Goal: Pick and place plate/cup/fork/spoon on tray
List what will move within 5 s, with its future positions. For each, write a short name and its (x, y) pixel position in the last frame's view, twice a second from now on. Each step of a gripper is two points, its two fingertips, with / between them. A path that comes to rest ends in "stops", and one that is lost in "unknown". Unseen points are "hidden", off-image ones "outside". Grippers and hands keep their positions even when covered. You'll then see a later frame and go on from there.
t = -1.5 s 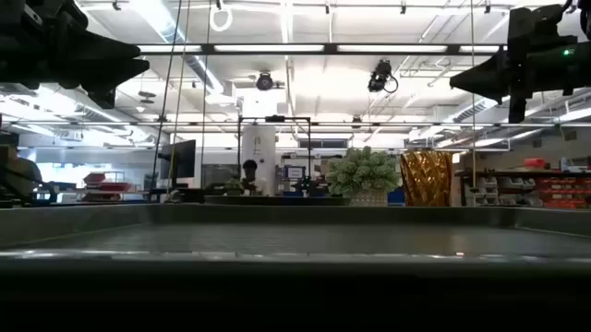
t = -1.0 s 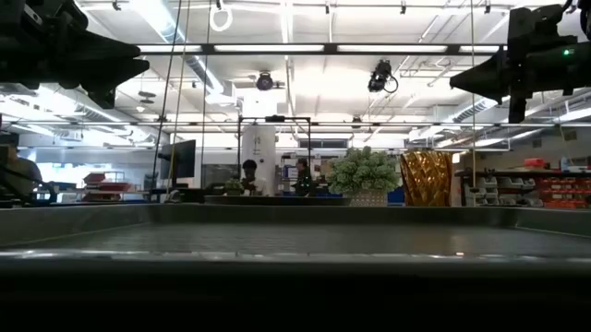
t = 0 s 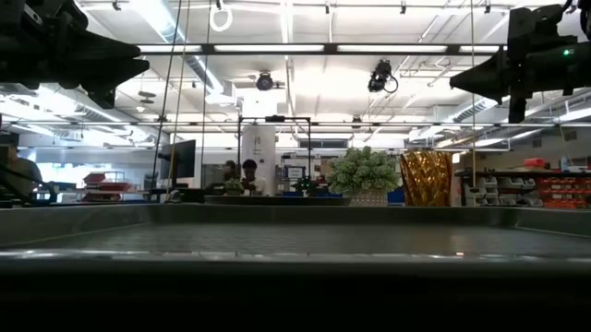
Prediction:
amber textured cup: (428, 182) (428, 182) (428, 182) (428, 182) (428, 182) (428, 182) (428, 182) (429, 182) (436, 181) (443, 180) (443, 160)
robot's left gripper: (148, 65)/(140, 52) (148, 65)/(140, 52) (144, 22)/(135, 8) (147, 27)/(141, 12) (152, 52)/(149, 34) (154, 72)/(152, 57) stops
robot's right gripper: (449, 82)/(449, 83) (449, 82)/(449, 83) (450, 64)/(450, 65) (439, 75)/(439, 75) (420, 89)/(423, 93) (414, 122)/(418, 124) (419, 147)/(421, 148) (430, 164)/(431, 164) (432, 171)/(432, 171) (441, 169)/(441, 169) (433, 140)/(433, 140)

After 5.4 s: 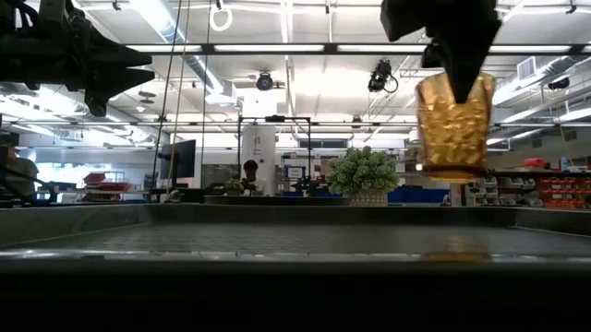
amber textured cup: (454, 127) (481, 169) (483, 170) stops
robot's left gripper: (154, 75)/(152, 60) (154, 76)/(153, 62) (154, 76)/(153, 62) (154, 76)/(153, 62) (154, 76)/(153, 62) (154, 77)/(153, 62) (156, 84)/(156, 70) (166, 90)/(167, 78) (183, 111)/(186, 100) (200, 137)/(203, 128) (214, 147)/(216, 142)
robot's right gripper: (461, 105)/(461, 105) (492, 145)/(492, 145) (493, 141)/(493, 141) (505, 155)/(502, 155) (498, 159)/(489, 158) (494, 141)/(481, 142) (463, 86)/(454, 94) (448, 55)/(444, 68) (442, 50)/(440, 63) (439, 44)/(437, 58) (442, 41)/(441, 54)

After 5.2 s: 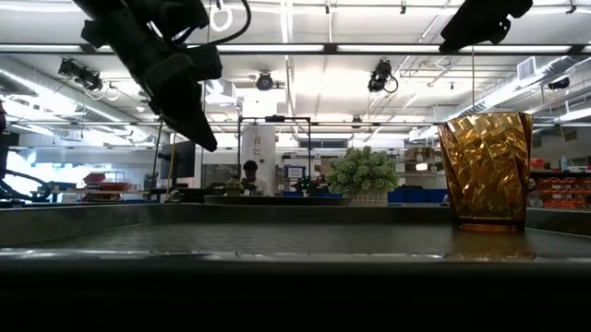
dark round plate: (277, 203) (277, 203) (277, 203) (277, 203) (264, 198) (267, 187) (289, 143) (337, 102) (387, 99) (437, 95) (457, 177)
robot's left gripper: (216, 149)/(217, 145) (209, 175)/(201, 178) (217, 187)/(210, 192) (220, 200)/(209, 207) (215, 207)/(213, 207) (211, 190)/(210, 190) (191, 146)/(189, 146) (153, 152)/(150, 152) (205, 181)/(202, 182) (248, 165)/(245, 167) (279, 205)/(276, 206)
robot's right gripper: (441, 39)/(440, 51) (437, 34)/(436, 47) (435, 37)/(434, 50) (435, 48)/(434, 60) (431, 43)/(430, 57) (431, 42)/(430, 56) (439, 23)/(437, 39) (441, 17)/(439, 34) stops

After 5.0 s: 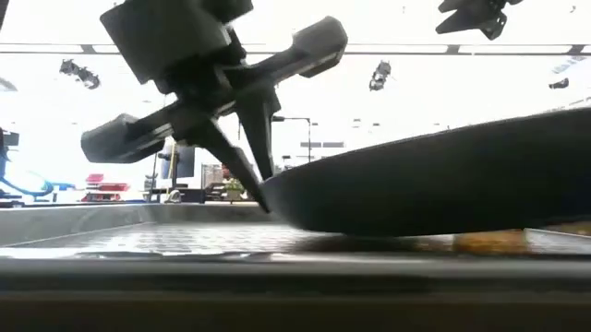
dark round plate: (457, 177) (457, 212) (478, 212) (486, 212) stops
robot's left gripper: (279, 205)/(276, 206) (279, 209)/(268, 214) (319, 181)/(284, 203) (312, 149)/(283, 170) (215, 130)/(200, 138) (217, 164)/(215, 172) (205, 158)/(214, 161) (190, 149)/(202, 150) (174, 177)/(187, 178) (177, 188)/(191, 186) (178, 196)/(191, 197)
robot's right gripper: (438, 14)/(436, 31) (438, 14)/(436, 32) (438, 14)/(436, 32) (438, 14)/(436, 32) (433, 12)/(432, 28) (411, 11)/(415, 17) (395, 11)/(396, 16) (401, 21)/(401, 24) (405, 13)/(404, 19) (406, 11)/(404, 18) (406, 7)/(403, 15)

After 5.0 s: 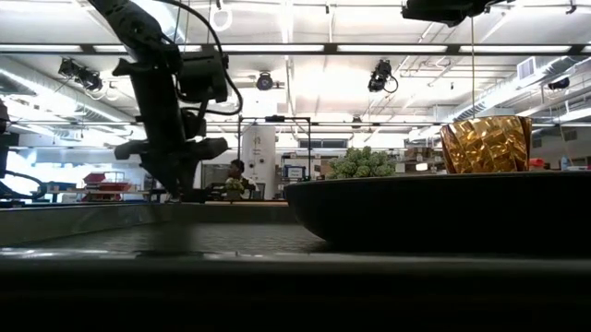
orange-handled fork: hidden hidden hidden hidden hidden hidden (222, 162) (222, 132) (186, 126) (147, 170) (114, 229)
robot's left gripper: (178, 196)/(191, 197) (185, 203)/(197, 203) (183, 204)/(195, 205) (181, 213)/(192, 214) (191, 215)/(196, 216) (211, 214)/(212, 214) (253, 165)/(254, 165) (271, 142)/(272, 141) (248, 153)/(250, 153) (231, 201)/(233, 201) (194, 235)/(200, 237)
robot's right gripper: (406, 7)/(403, 15) (406, 7)/(402, 15) (406, 2)/(402, 11) (406, 2)/(402, 11) (406, 2)/(402, 11) (406, 2)/(402, 11) (406, 3)/(402, 12) (407, 4)/(402, 13) (407, 2)/(402, 10) outside/(402, 1) outside

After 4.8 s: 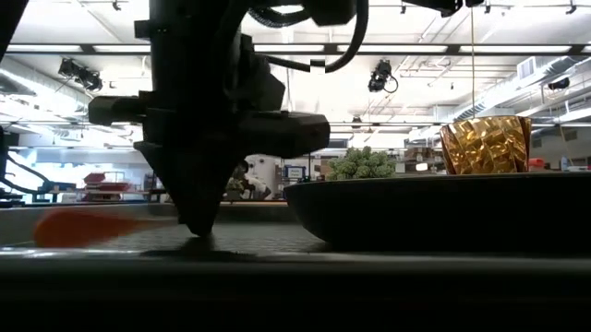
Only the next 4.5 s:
amber textured cup: (487, 172) (490, 172) (503, 172) (509, 172) stops
dark round plate: (486, 212) (492, 212) (511, 213) (522, 214) stops
orange-handled fork: (113, 227) (115, 233) (145, 236) (158, 238) stops
gray tray: (309, 241) (313, 242) (326, 245) (332, 248) stops
robot's left gripper: (199, 233)/(201, 234) (194, 234)/(212, 240) (185, 228)/(232, 241) (192, 181)/(232, 191) (182, 144)/(203, 158) (218, 134)/(228, 145) (235, 131)/(237, 141) (190, 154)/(187, 161) (197, 187)/(203, 195) (196, 204)/(202, 211)
robot's right gripper: outside outside outside outside outside outside/(379, 1) (384, 7)/(378, 15) (388, 19)/(382, 27) stops

